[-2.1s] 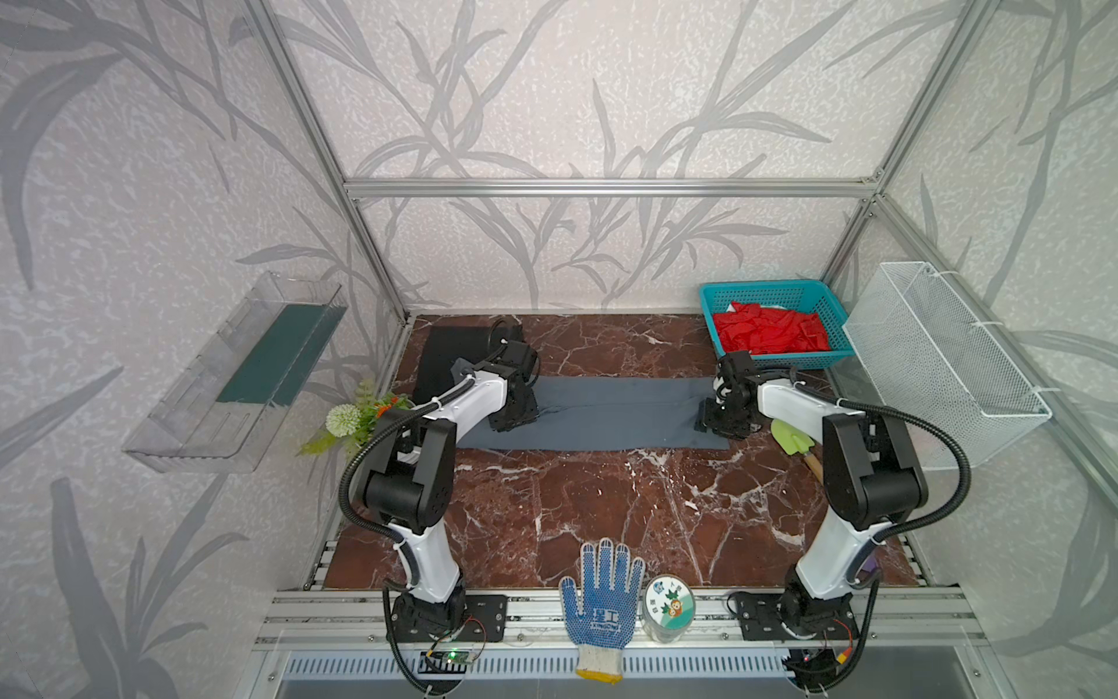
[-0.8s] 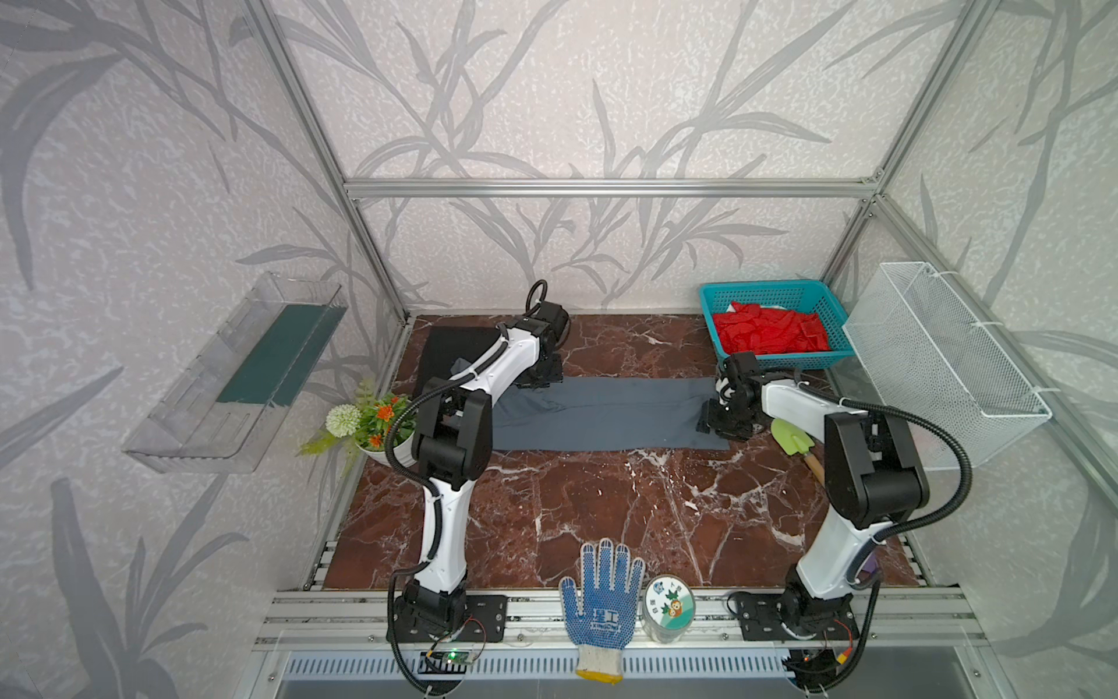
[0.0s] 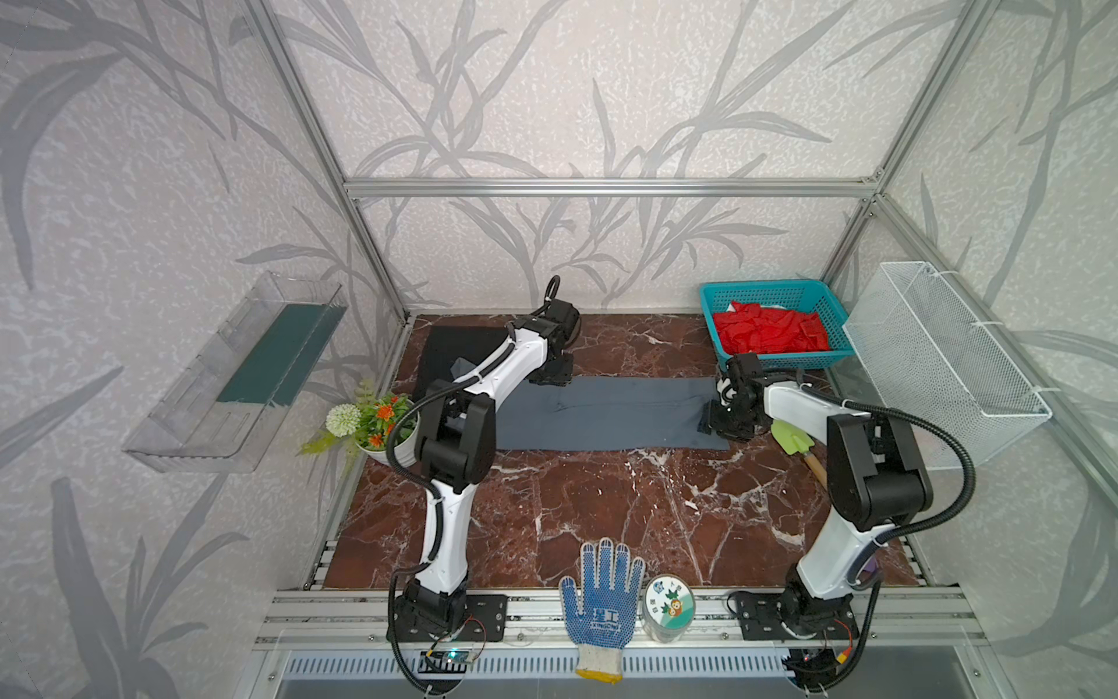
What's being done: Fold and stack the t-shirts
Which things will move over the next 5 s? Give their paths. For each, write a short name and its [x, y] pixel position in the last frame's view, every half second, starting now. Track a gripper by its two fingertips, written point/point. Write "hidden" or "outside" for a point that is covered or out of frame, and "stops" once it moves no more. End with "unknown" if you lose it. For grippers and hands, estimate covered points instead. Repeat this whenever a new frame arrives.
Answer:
robot's left gripper: [543, 379]/[557, 380] [442, 428]/[458, 422] [444, 434]/[459, 428] [454, 436]/[454, 436] [452, 423]/[452, 423] [454, 436]/[455, 436] [457, 437]/[458, 437] [459, 439]/[459, 439] [460, 440]/[460, 440] [459, 449]/[460, 448] [443, 462]/[443, 462]
robot's right gripper: [699, 430]/[721, 436] [709, 436]/[733, 442] [720, 435]/[744, 442] [721, 433]/[739, 439] [716, 435]/[731, 440] [715, 435]/[728, 439] [716, 430]/[730, 433] [717, 430]/[726, 432] [715, 429]/[723, 431] [720, 426]/[721, 426] [738, 452]/[739, 453]

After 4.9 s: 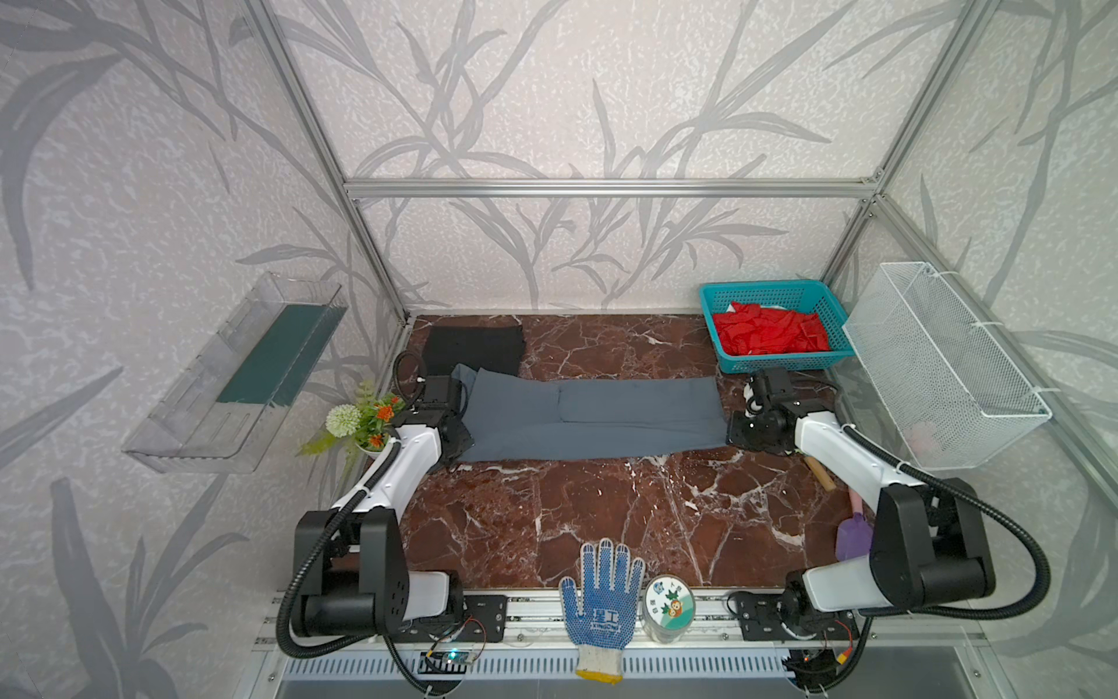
grey-blue t-shirt: [587, 418] [590, 432] [599, 435] [624, 444] [657, 434] [640, 427] [615, 423] stops
robot's left gripper: [446, 453]/[446, 453] [427, 480]/[439, 470] [483, 438]/[498, 432] [532, 438]/[546, 435] [600, 388]/[613, 387] [584, 352]/[596, 348] [574, 336]/[587, 332] [564, 321]/[580, 318] [549, 453]/[567, 449] [543, 488]/[561, 481] [545, 488]/[563, 481]
robot's right gripper: [736, 438]/[736, 439] [730, 451]/[757, 457] [666, 425]/[689, 428] [695, 450]/[719, 458] [692, 468]/[716, 474] [622, 484]/[644, 482] [581, 492]/[603, 489] [615, 440]/[641, 437] [624, 480]/[640, 476] [611, 491]/[621, 488] [622, 490]/[623, 489]

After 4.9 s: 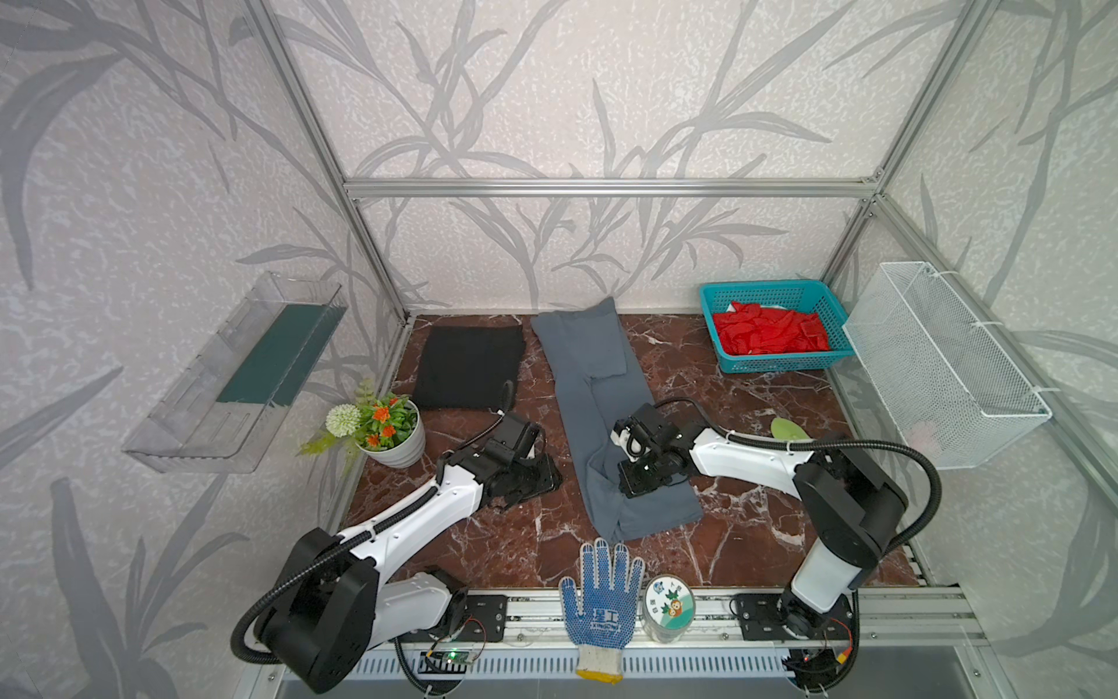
grey-blue t-shirt: [611, 423] [611, 423] [611, 423] [611, 423] [611, 423] [610, 425] [603, 432] [595, 421] [592, 401] stops
robot's left gripper: [545, 487]/[562, 481] [551, 491]/[569, 484] [578, 514]/[596, 509] [606, 530]/[624, 527] [598, 535]/[604, 534] [600, 531]/[601, 531] [569, 537]/[569, 537] [546, 512]/[546, 512] [541, 433]/[541, 433] [547, 393]/[548, 392] [540, 392]/[550, 391]
robot's right gripper: [620, 490]/[621, 490] [650, 501]/[651, 501] [661, 514]/[676, 514] [687, 496]/[704, 498] [688, 504]/[691, 504] [686, 502]/[688, 502] [677, 511]/[678, 511] [665, 493]/[666, 493] [644, 421]/[645, 421] [631, 390]/[632, 390] [625, 391]/[640, 394]

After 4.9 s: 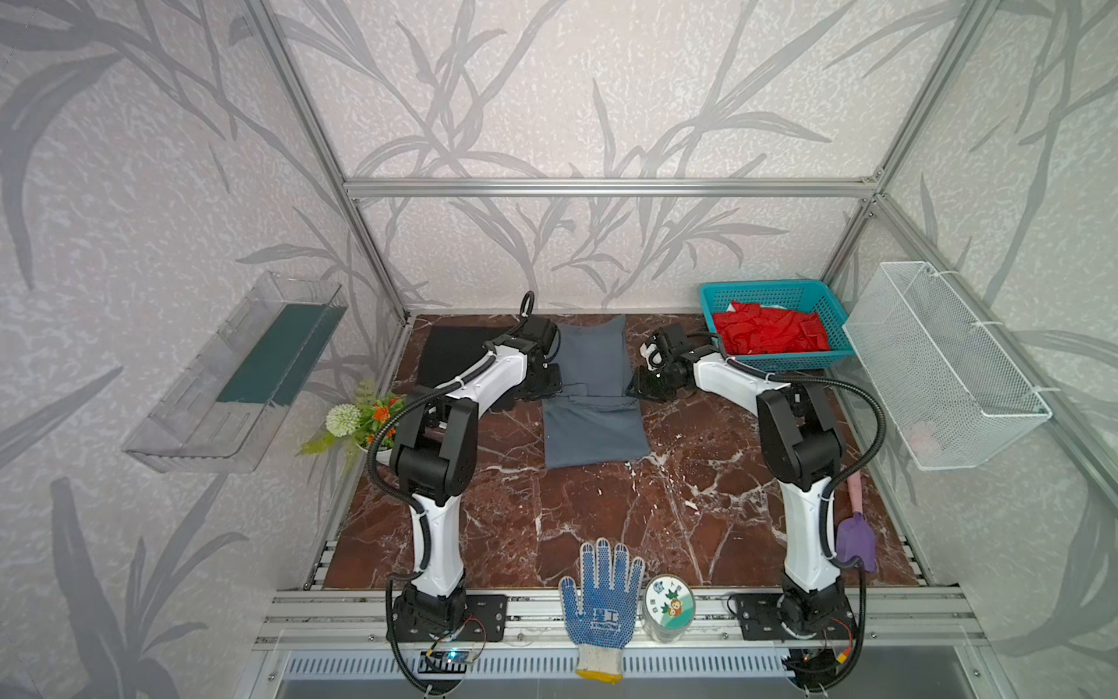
robot's left gripper: [541, 394]/[550, 393] [561, 415]/[571, 414] [572, 402]/[581, 400] [555, 392]/[564, 390] [550, 387]/[558, 385] [548, 389]/[556, 386] [560, 407]/[569, 405] [569, 455]/[578, 453] [562, 463]/[571, 461] stops
robot's right gripper: [626, 393]/[638, 395] [620, 422]/[623, 423] [621, 444]/[623, 444] [619, 434]/[621, 434] [607, 397]/[608, 397] [615, 394]/[616, 395] [631, 407]/[634, 408] [644, 438]/[646, 439] [630, 437]/[633, 437] [588, 459]/[591, 460] [619, 456]/[622, 457]

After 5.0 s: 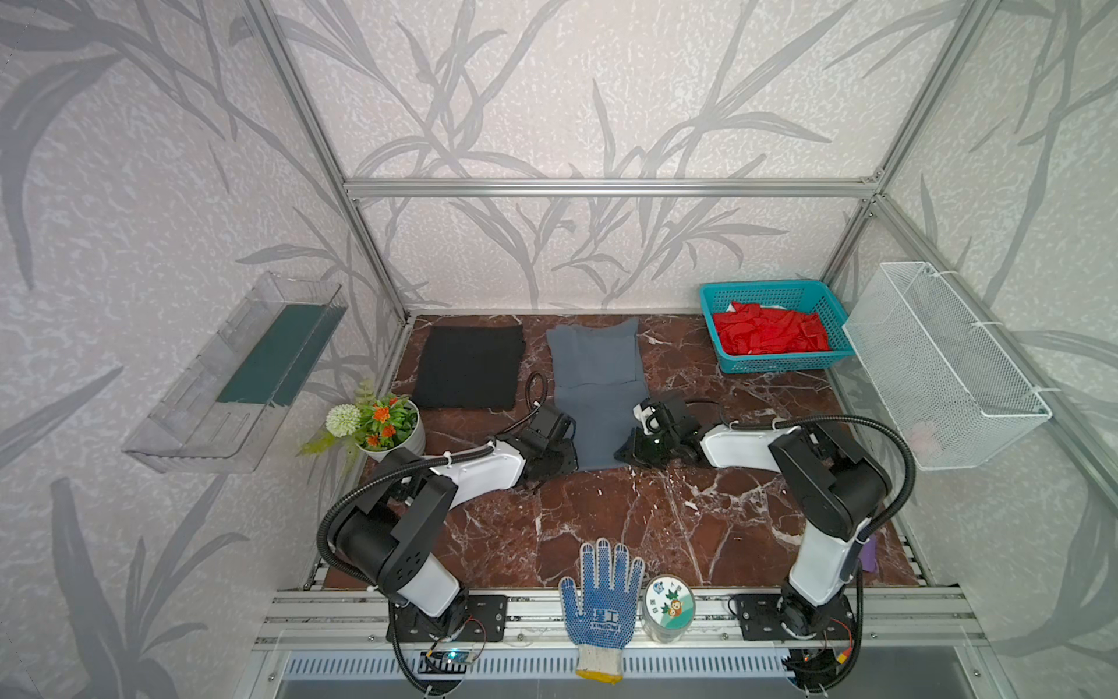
grey-blue t-shirt: [603, 395] [603, 395] [603, 398] [603, 398] [603, 398] [603, 398] [603, 398] [603, 398] [603, 398] [604, 401] [611, 419]
robot's left gripper: [562, 464]/[570, 462] [562, 464]/[570, 462] [561, 458]/[570, 456] [578, 427]/[585, 425] [572, 438]/[578, 436] [572, 438]/[578, 436] [564, 450]/[574, 447] [549, 483]/[563, 479] [557, 477]/[571, 473] [563, 477]/[563, 477] [558, 484]/[559, 484]
robot's right gripper: [617, 456]/[619, 457] [649, 456]/[651, 458] [658, 437]/[661, 438] [611, 409]/[614, 410] [610, 403]/[613, 404] [631, 393]/[634, 394] [632, 439]/[637, 440] [645, 458]/[668, 462] [651, 461]/[669, 465] [653, 465]/[656, 465] [669, 472]/[669, 473]

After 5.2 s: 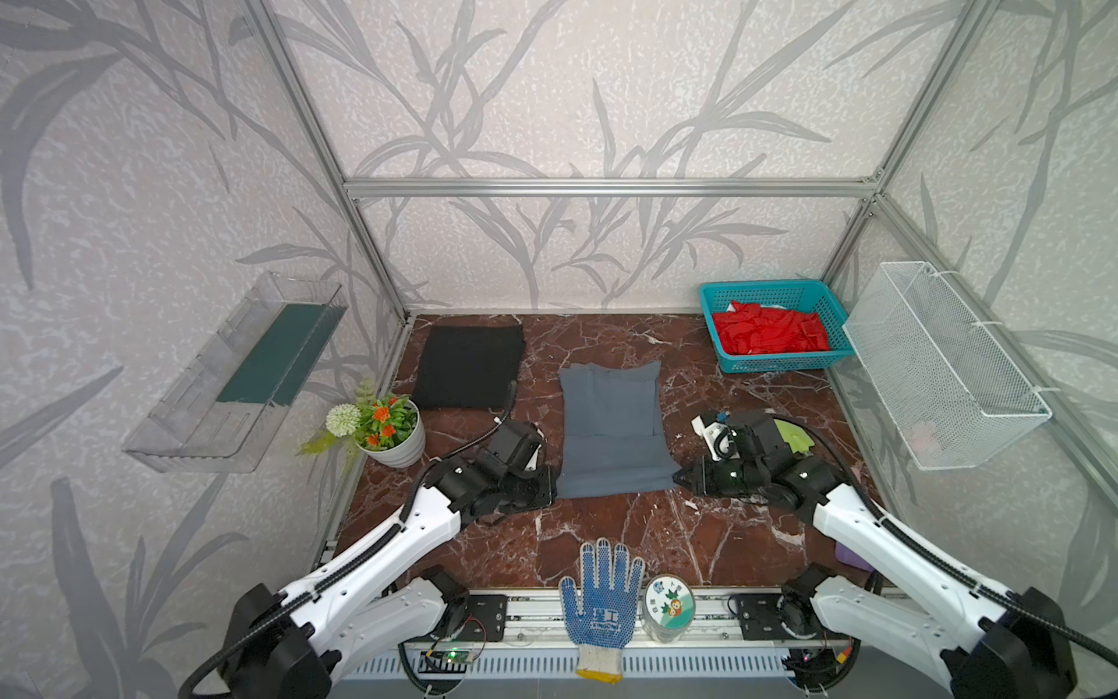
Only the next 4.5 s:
robot's left gripper: [554, 493]/[554, 493] [552, 473]/[553, 472] [557, 410]/[557, 410] [569, 365]/[569, 365] [561, 380]/[573, 377] [580, 379]/[589, 375] [583, 379]/[590, 376] [612, 367]/[619, 365] [616, 371]/[623, 368] [590, 376]/[600, 373]
robot's right gripper: [676, 478]/[677, 478] [679, 470]/[680, 470] [674, 420]/[675, 420] [661, 385]/[662, 386] [649, 389]/[662, 395] [633, 390]/[641, 393] [641, 382]/[647, 385] [640, 369]/[646, 373] [642, 372]/[648, 376] [654, 375]/[661, 378]

